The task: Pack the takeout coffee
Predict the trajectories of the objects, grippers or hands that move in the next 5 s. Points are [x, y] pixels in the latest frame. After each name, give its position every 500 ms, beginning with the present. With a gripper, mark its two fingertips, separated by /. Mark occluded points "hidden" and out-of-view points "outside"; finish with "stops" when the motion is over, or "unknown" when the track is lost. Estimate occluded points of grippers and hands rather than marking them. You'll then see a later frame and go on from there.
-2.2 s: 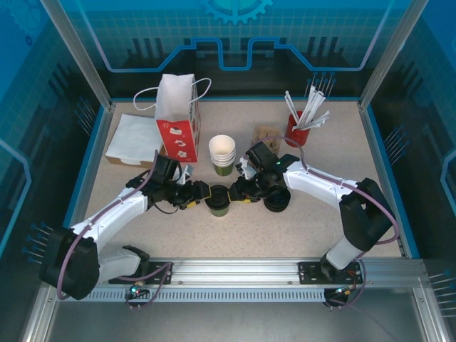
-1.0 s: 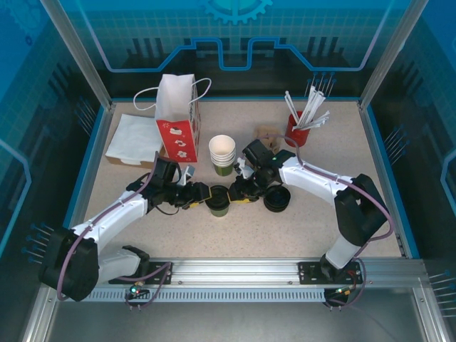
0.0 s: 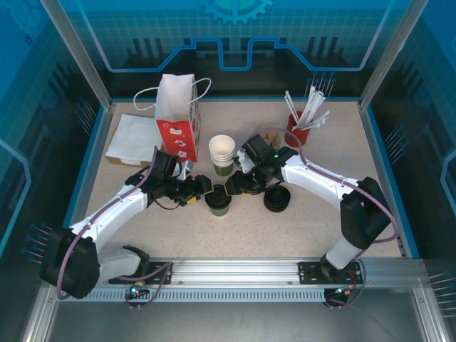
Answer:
robot's left gripper: [200, 197]/[212, 190] [196, 198]/[207, 191] [196, 204]/[205, 198] [198, 203]/[206, 199] [201, 203]/[206, 200] [199, 203]/[206, 199] [196, 203]/[207, 196] [194, 198]/[207, 190] [172, 190]/[190, 178] [161, 193]/[181, 180] [160, 194]/[179, 181]
robot's right gripper: [228, 194]/[239, 194] [223, 188]/[234, 188] [221, 190]/[230, 190] [222, 191]/[230, 191] [223, 192]/[231, 191] [222, 192]/[230, 191] [219, 191]/[229, 191] [216, 188]/[233, 185] [209, 201]/[230, 185] [211, 205]/[230, 186] [210, 208]/[228, 189]

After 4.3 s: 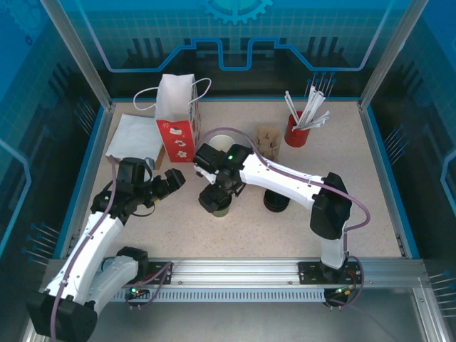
green coffee cup with black lid: [218, 201] [218, 201] [218, 201] [219, 201] [225, 203] [252, 193] [295, 174] [311, 168] stops
robot's left gripper: [163, 192]/[182, 179] [160, 194]/[180, 181] [160, 194]/[179, 181] [160, 194]/[179, 181] [159, 194]/[179, 181] [159, 194]/[179, 181] [159, 194]/[179, 182] [159, 193]/[179, 180] [159, 193]/[179, 180] [158, 193]/[178, 181] [153, 193]/[173, 180]
robot's right gripper: [211, 205]/[230, 187] [210, 206]/[228, 187] [209, 209]/[227, 189] [210, 211]/[227, 192] [213, 212]/[228, 195] [240, 203]/[259, 189] [295, 173]/[319, 170] [302, 169]/[324, 168] [299, 167]/[323, 166] [300, 166]/[325, 165] [305, 157]/[332, 156]

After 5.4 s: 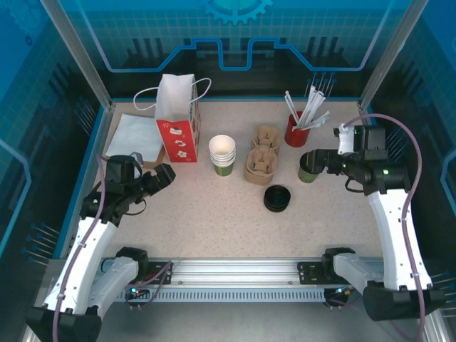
red and white paper bag: [178, 119] [178, 119] [178, 119] [178, 119] [178, 119] [178, 119] [178, 119] [178, 119] [172, 121] [177, 147] [188, 166]
robot's left gripper: [150, 186]/[171, 173] [146, 171]/[168, 160] [136, 130]/[159, 122] [139, 99]/[160, 96] [144, 98]/[162, 97] [148, 103]/[162, 102] [152, 103]/[159, 103] [157, 103]/[157, 103] [150, 106]/[151, 106] [157, 140]/[157, 140] [165, 162]/[166, 162]
robot's right gripper: [313, 158]/[341, 158] [315, 165]/[343, 166] [313, 161]/[340, 165] [313, 163]/[339, 167] [313, 164]/[339, 168] [313, 164]/[339, 168] [313, 164]/[339, 168] [313, 164]/[339, 169] [313, 163]/[339, 169] [312, 163]/[338, 169] [309, 163]/[334, 170]

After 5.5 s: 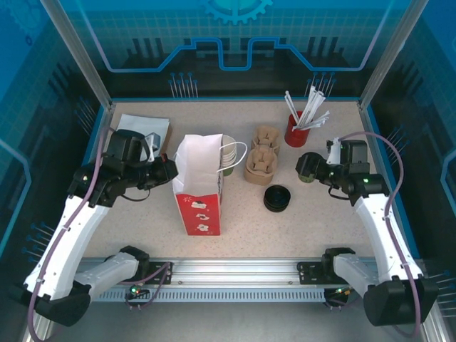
red and white paper bag: [199, 183] [207, 191] stops
brown pulp cup carrier: [263, 153] [263, 153] [263, 153] [264, 152] [263, 151] [265, 141] [275, 107] [259, 96] [246, 96] [243, 101] [237, 115]
robot's left gripper: [177, 170]/[177, 170] [176, 179]/[185, 175] [166, 165]/[181, 159] [162, 161]/[178, 155] [161, 160]/[177, 155] [170, 150]/[184, 146] [194, 132]/[203, 132] [220, 123]/[225, 125] [226, 123]/[229, 125] [227, 126]/[227, 126] [220, 141]/[220, 141]
robot's right gripper: [299, 164]/[319, 172] [281, 163]/[297, 166] [273, 160]/[286, 164] [271, 163]/[277, 165] [271, 159]/[273, 160] [272, 151]/[272, 151] [291, 124]/[291, 124] [276, 116]/[276, 116] [264, 117]/[264, 117] [262, 120]/[263, 119] [273, 125]/[286, 114]

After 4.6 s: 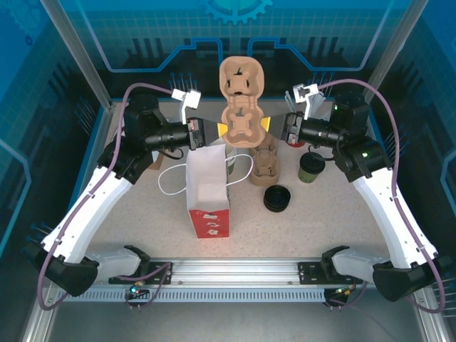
brown pulp cup carrier: [242, 102] [236, 118] [237, 123] [237, 126] [237, 127] [231, 134] [217, 149] [204, 165] [197, 171] [199, 172] [205, 172]
robot's left gripper: [226, 128]/[226, 128] [220, 144]/[220, 145] [222, 151]/[222, 151] [222, 151]/[223, 151] [223, 151]/[223, 152] [205, 152]/[216, 156] [176, 168]/[188, 163] [183, 177]/[189, 174] [185, 177]/[189, 175] stops
robot's right gripper: [263, 122]/[266, 121] [271, 126]/[285, 110] [240, 138]/[247, 107] [238, 137]/[241, 115] [234, 135]/[236, 122] [235, 132]/[236, 121] [223, 142]/[224, 132] [203, 163]/[204, 157] [197, 168]/[199, 165] [202, 169]/[204, 166] [207, 168]/[210, 165]

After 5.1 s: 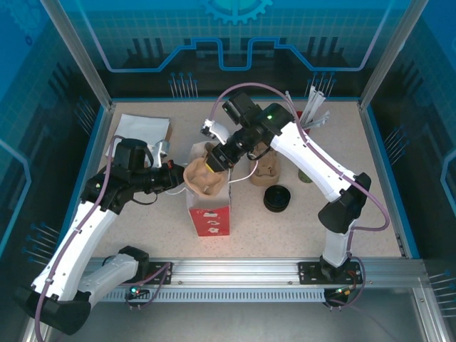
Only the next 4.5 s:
brown pulp cup carrier: [206, 172] [208, 175] [210, 180] [213, 183] [216, 185] [219, 187] [224, 190] [225, 191] stops
robot's left gripper: [188, 175]/[188, 175] [189, 176]/[189, 176] [190, 173]/[190, 173] [192, 169]/[192, 169] [193, 167]/[193, 167] [191, 169]/[192, 169] stops
robot's right gripper: [209, 169]/[212, 166] [212, 172]/[215, 169] [214, 176]/[217, 172] [215, 180]/[217, 175] [218, 180]/[220, 174] [220, 186]/[221, 181] [223, 191]/[225, 185] [224, 192]/[225, 186] [224, 194]/[225, 188] [225, 196]/[226, 190]

